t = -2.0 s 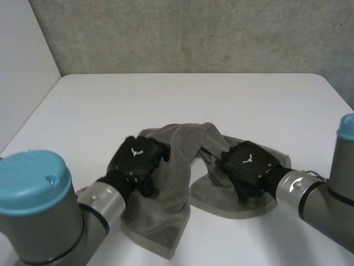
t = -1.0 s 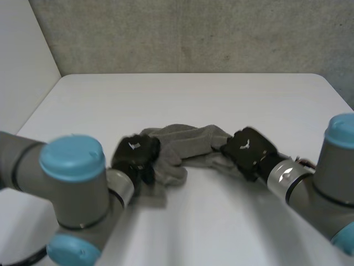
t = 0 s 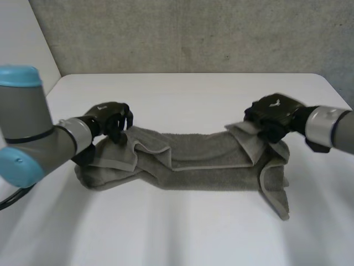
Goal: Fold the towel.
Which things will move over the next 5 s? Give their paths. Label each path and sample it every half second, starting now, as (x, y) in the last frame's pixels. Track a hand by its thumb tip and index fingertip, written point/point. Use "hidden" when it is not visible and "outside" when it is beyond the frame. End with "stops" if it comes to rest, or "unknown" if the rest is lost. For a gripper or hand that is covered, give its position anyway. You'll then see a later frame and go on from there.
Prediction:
gray towel: (191, 162) (191, 162) (191, 162) (193, 160) (197, 157) (201, 149) (204, 129) (205, 130) (200, 135) (208, 142) (199, 162)
left robot hand: (123, 142)/(129, 129) (126, 142)/(143, 102) (133, 149)/(149, 102) (133, 149)/(144, 112) (126, 142)/(135, 117) (117, 101)/(128, 75) (118, 98)/(126, 59) (130, 147)/(147, 113) (136, 175)/(157, 146) (134, 176)/(153, 151) (125, 200)/(155, 166)
right robot hand: (264, 136)/(247, 120) (272, 128)/(247, 99) (257, 136)/(232, 109) (256, 136)/(234, 116) (275, 125)/(256, 106) (279, 95)/(263, 78) (275, 76)/(258, 49) (285, 98)/(267, 70) (284, 111)/(265, 85) (282, 114)/(264, 88) (277, 119)/(258, 94)

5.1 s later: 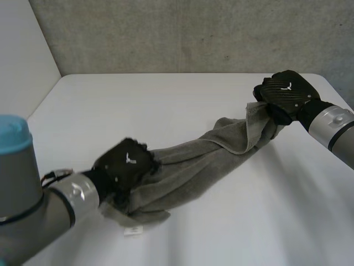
gray towel: (196, 166) (195, 161) (193, 155) (191, 150) (185, 133) (180, 141) (180, 147) (180, 147) (180, 148) (183, 144) (188, 135)
left robot hand: (123, 206)/(156, 170) (126, 178)/(151, 146) (129, 151)/(146, 122) (132, 123)/(142, 99) (116, 151)/(131, 125) (109, 186)/(130, 152) (103, 190)/(126, 151) (93, 191)/(113, 159) (94, 186)/(114, 155) (90, 169)/(108, 138) (88, 139)/(102, 109)
right robot hand: (276, 120)/(256, 96) (277, 112)/(257, 89) (277, 105)/(259, 81) (278, 98)/(260, 74) (271, 110)/(255, 92) (279, 140)/(265, 126) (287, 152)/(272, 138) (287, 158)/(271, 141) (287, 168)/(268, 145) (293, 147)/(276, 126) (297, 115)/(283, 97)

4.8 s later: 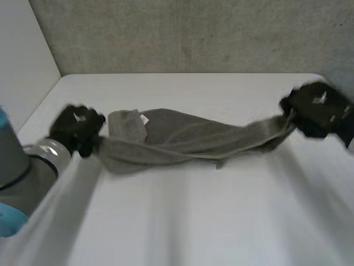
gray towel: (185, 140) (192, 128) (199, 116) (196, 97) (205, 122) (202, 138) (200, 147) (199, 148) (200, 148) (203, 150) (206, 151)
left robot hand: (86, 155)/(102, 125) (91, 115)/(103, 86) (95, 75)/(105, 47) (106, 109)/(118, 86) (73, 146)/(90, 119) (93, 141)/(107, 118) (110, 134)/(121, 114) (115, 138)/(131, 100) (114, 155)/(131, 103) (120, 154)/(138, 99) (127, 152)/(145, 95)
right robot hand: (299, 126)/(284, 109) (295, 99)/(281, 80) (291, 72)/(278, 50) (279, 110)/(262, 89) (335, 109)/(320, 80) (315, 123)/(301, 98) (297, 130)/(284, 108) (286, 144)/(272, 112) (286, 166)/(269, 134) (253, 162)/(235, 132) (220, 158)/(201, 129)

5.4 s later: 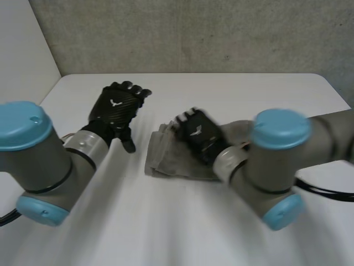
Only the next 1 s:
gray towel: (209, 152) (210, 153) (195, 152)
left robot hand: (132, 150)/(150, 93) (154, 158)/(176, 100) (142, 147)/(158, 88)
right robot hand: (194, 155)/(174, 127) (250, 166)/(232, 136) (199, 171)/(181, 148)

